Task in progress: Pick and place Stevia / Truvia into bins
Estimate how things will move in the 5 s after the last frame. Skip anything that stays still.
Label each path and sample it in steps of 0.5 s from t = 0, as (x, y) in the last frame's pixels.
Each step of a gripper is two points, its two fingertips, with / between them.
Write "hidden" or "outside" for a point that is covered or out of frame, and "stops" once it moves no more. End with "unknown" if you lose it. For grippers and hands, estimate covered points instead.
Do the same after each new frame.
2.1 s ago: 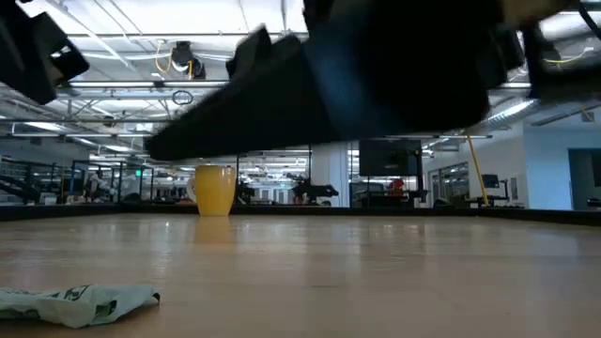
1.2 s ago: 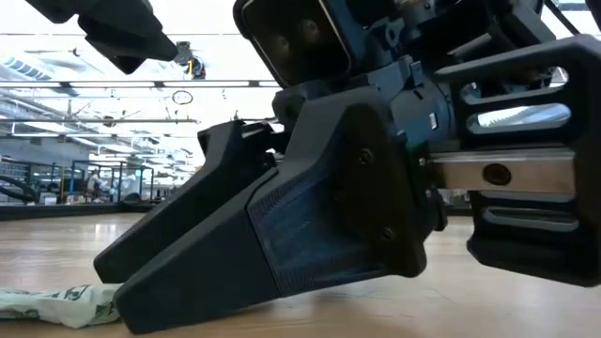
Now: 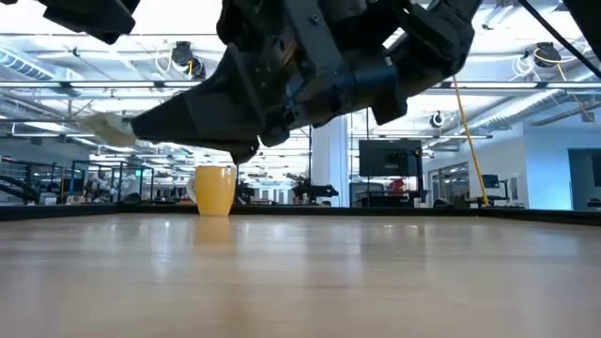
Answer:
green and white sweetener packet: (110, 129) (139, 69) (141, 78) (143, 84) (143, 90) (144, 94) hidden hidden hidden hidden hidden
robot's left gripper: (128, 24)/(92, 2) (158, 79)/(120, 73) (162, 73)/(130, 66) (164, 77)/(148, 74) (169, 83)/(161, 82) (169, 85)/(162, 84) (55, 70)/(34, 61) outside outside (184, 11)/outside (128, 6)/outside
robot's right gripper: (136, 139)/(136, 139) (160, 73)/(160, 73) (164, 81)/(164, 81) (165, 82)/(165, 82) (165, 81)/(165, 83) (165, 71)/(166, 92) (169, 87)/(171, 107) (171, 91)/(173, 110) (187, 118)/(189, 135) (286, 19)/(282, 37) (428, 34)/(415, 51)

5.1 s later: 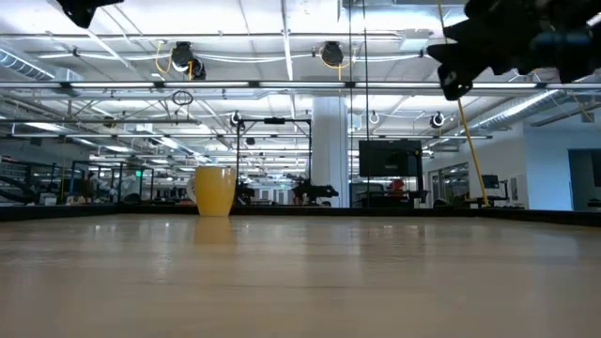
robot's left gripper: outside (152, 54)/(143, 40) (163, 78)/(157, 69) (147, 56)/(140, 44) (144, 48)/(134, 35) (148, 84)/(138, 73) stops
robot's right gripper: (443, 40)/(429, 56) (467, 59)/(450, 74) (488, 55)/(467, 71) (501, 65)/(480, 79) (476, 90)/(463, 102) (473, 107)/(462, 120) (477, 122)/(466, 134) stops

